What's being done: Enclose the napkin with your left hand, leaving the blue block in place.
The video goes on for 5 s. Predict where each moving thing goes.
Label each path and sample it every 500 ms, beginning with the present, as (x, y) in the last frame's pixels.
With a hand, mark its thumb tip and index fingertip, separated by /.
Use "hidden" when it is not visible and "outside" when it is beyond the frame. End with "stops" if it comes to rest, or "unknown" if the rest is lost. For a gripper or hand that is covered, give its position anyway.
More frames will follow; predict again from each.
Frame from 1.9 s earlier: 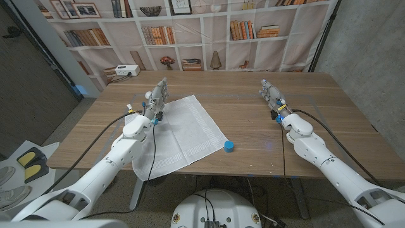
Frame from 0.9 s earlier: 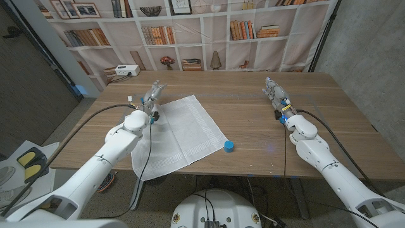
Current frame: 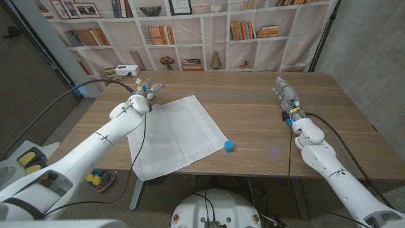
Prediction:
left robot hand: (164, 86)/(151, 79) (159, 87)/(147, 81) (155, 89)/(144, 83) (155, 90)/(144, 84) (154, 92)/(143, 86) (154, 93)/(143, 88) (154, 94)/(144, 89) (155, 95)/(146, 90) (155, 95)/(147, 90) (152, 93)/(142, 88) (146, 93)/(133, 88)

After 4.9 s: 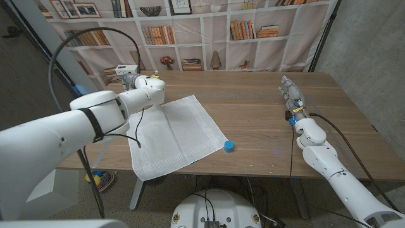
left robot hand: (144, 92)/(131, 88) (153, 94)/(140, 88) (161, 96)/(150, 89) (170, 98)/(160, 90) (180, 102)/(169, 93) (187, 109)/(177, 99) (190, 115)/(180, 105) (190, 117)/(179, 108) (189, 120)/(179, 110) (190, 118)/(180, 108) (192, 114)/(183, 104)
right robot hand: (279, 88)/(284, 76) (282, 88)/(288, 76) (285, 88)/(291, 76) (289, 88)/(295, 75) (293, 85)/(298, 73) (295, 83)/(300, 71) (295, 82)/(301, 69) (295, 81)/(301, 68) stops

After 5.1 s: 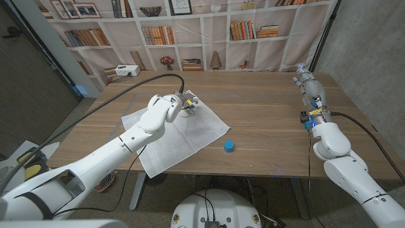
left robot hand: (192, 113)/(184, 103) (195, 108)/(187, 94) (198, 110)/(198, 96) (203, 112)/(208, 100) (212, 119)/(218, 106) (220, 126)/(227, 113) (219, 129)/(230, 118) (217, 132)/(229, 120) (218, 132)/(228, 121) (218, 130)/(226, 121) (216, 123)/(221, 116)

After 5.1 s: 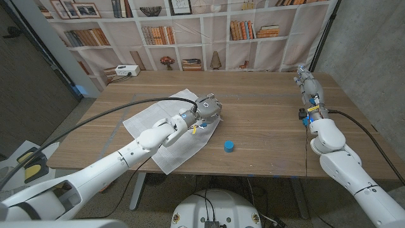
white cloth napkin: (173, 130) (172, 128) (171, 127) (167, 127) stops
left robot hand: (215, 121)/(220, 115) (206, 111)/(201, 93) (194, 105)/(182, 83) (180, 108)/(162, 86) (170, 113)/(148, 93) (163, 116)/(141, 100) (158, 118)/(134, 105) (154, 115)/(135, 106) (146, 115)/(127, 107) (141, 115)/(124, 108) (138, 115)/(122, 109)
right robot hand: (294, 79)/(300, 66) (293, 76)/(299, 63) (291, 74)/(296, 61) (288, 71)/(294, 58) (286, 70)/(292, 56) stops

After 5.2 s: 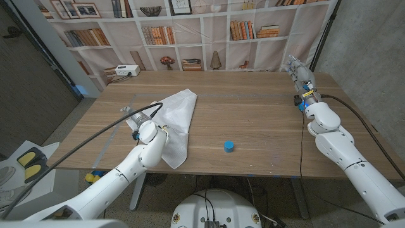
white cloth napkin: (165, 127) (166, 126) (169, 125) (173, 124) (178, 123) (181, 120) (183, 119) stops
left robot hand: (137, 115)/(121, 110) (143, 111)/(128, 105) (152, 106)/(137, 99) (164, 100)/(152, 88) (176, 94)/(166, 78) (190, 94)/(184, 75) (199, 101)/(194, 83) (203, 105)/(200, 87) (202, 101)/(197, 80) (200, 101)/(193, 79) (199, 105)/(191, 85)
right robot hand: (285, 69)/(290, 56) (286, 69)/(291, 56) (287, 69)/(292, 56) (289, 69)/(295, 56) (291, 69)/(297, 56) (294, 70)/(301, 56) (295, 71)/(302, 58) (296, 71)/(302, 58) (296, 71)/(302, 58) (296, 72)/(304, 59) (298, 74)/(305, 61)

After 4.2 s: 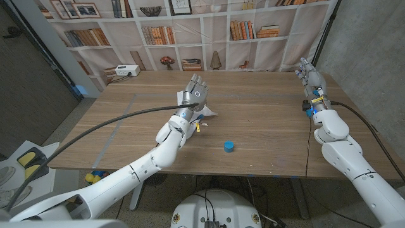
white cloth napkin: (185, 117) (185, 117) (185, 117) (185, 117) (185, 117) (185, 117) (185, 116) (186, 113) (190, 107) (193, 99) (193, 95)
left robot hand: (201, 98)/(195, 75) (200, 102)/(192, 81) (198, 106)/(190, 87) (197, 109)/(186, 92) (196, 110)/(182, 96) (194, 111)/(178, 99) (193, 110)/(177, 99) (192, 104)/(178, 90) (190, 94)/(178, 77) (187, 82)/(175, 64) (186, 73)/(173, 54)

